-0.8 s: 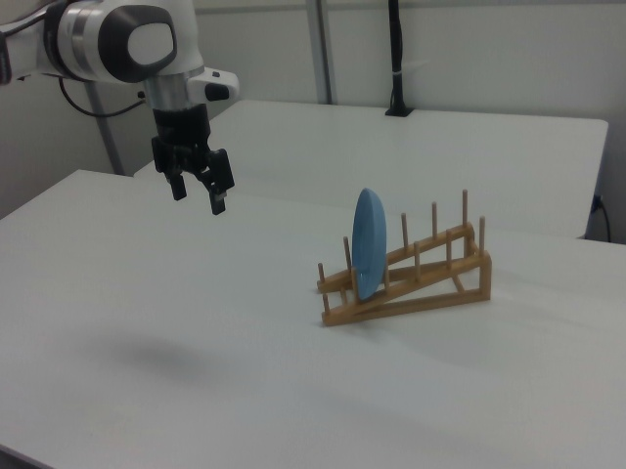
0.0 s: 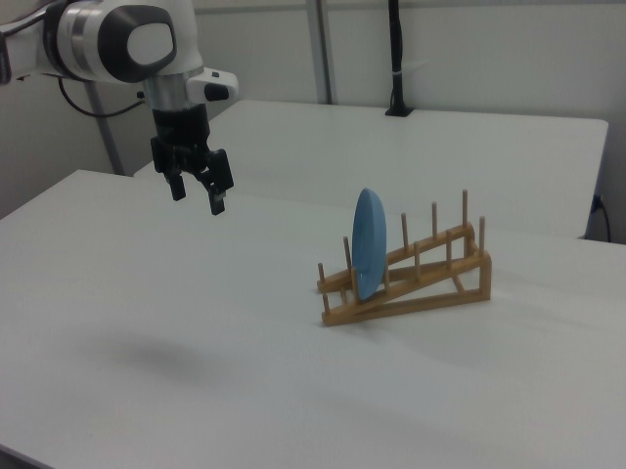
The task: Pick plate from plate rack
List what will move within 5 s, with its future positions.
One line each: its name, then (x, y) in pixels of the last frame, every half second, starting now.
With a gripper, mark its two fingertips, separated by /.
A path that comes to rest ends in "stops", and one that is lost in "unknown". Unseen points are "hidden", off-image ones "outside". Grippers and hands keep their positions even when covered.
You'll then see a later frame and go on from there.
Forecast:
blue plate: (369, 244) (369, 244) (369, 244) (369, 244) (369, 244) (369, 244) (370, 244) (371, 243) (372, 239) (366, 232) (318, 210)
gripper: (219, 213)/(183, 200) (220, 213)/(184, 200) (235, 200)/(199, 192) (275, 167)/(239, 167) (349, 161)/(305, 172) (385, 179)/(344, 193) (381, 196)/(354, 208) (391, 193)/(376, 202) (389, 197)/(383, 201) (389, 193)/(385, 196) (387, 156)/(384, 158)

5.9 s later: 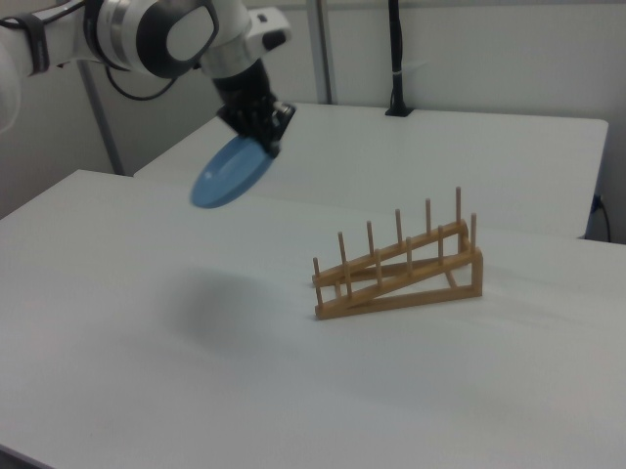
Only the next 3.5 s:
blue plate: (233, 170) (188, 234) (163, 283) (159, 316) (175, 321) (190, 325) stops
gripper: (278, 154)/(275, 153) (218, 226)/(215, 225) (210, 288)/(207, 287) (211, 311)/(208, 310) (238, 336)/(234, 335) (259, 339)/(226, 335) (239, 274)/(196, 268) (217, 229)/(174, 223)

